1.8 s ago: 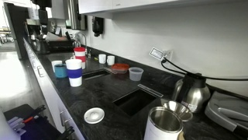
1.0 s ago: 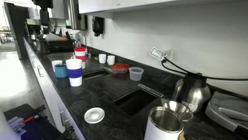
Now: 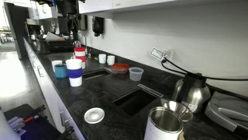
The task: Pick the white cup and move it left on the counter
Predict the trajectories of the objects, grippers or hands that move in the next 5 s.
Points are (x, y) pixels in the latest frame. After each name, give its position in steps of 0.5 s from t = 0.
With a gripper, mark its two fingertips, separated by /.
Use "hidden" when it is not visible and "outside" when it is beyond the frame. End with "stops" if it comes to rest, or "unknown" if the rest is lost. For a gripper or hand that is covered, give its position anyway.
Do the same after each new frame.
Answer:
gripper: (69, 44)/(76, 40) (72, 45)/(79, 41) (97, 56)/(104, 50) (113, 64)/(121, 57) (113, 63)/(121, 57) (113, 67)/(119, 60) (122, 83)/(122, 74) (143, 91)/(139, 82) (142, 94)/(139, 84) (155, 104)/(151, 91) (166, 111)/(161, 98)

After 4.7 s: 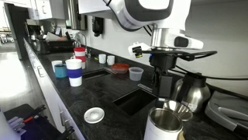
white mug with tan handle: (164, 131) (164, 131) (164, 131) (164, 129) (162, 124) (160, 120) (148, 105) (135, 90) (129, 87) (118, 80) (107, 74)
gripper: (159, 107)/(155, 94) (168, 115)/(162, 102) (166, 126)/(161, 110) (161, 122)/(159, 114) (162, 116)/(161, 115) (158, 110)/(158, 108) (145, 86)/(144, 85) (128, 74)/(127, 74) (125, 73)/(124, 72) (115, 69)/(115, 68) (103, 65)/(102, 65)

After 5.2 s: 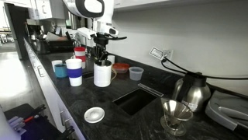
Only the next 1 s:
white mug with tan handle: (103, 73) (99, 79) (97, 81)
gripper: (99, 66)/(99, 65) (95, 71)/(95, 71) (94, 74)/(93, 72)

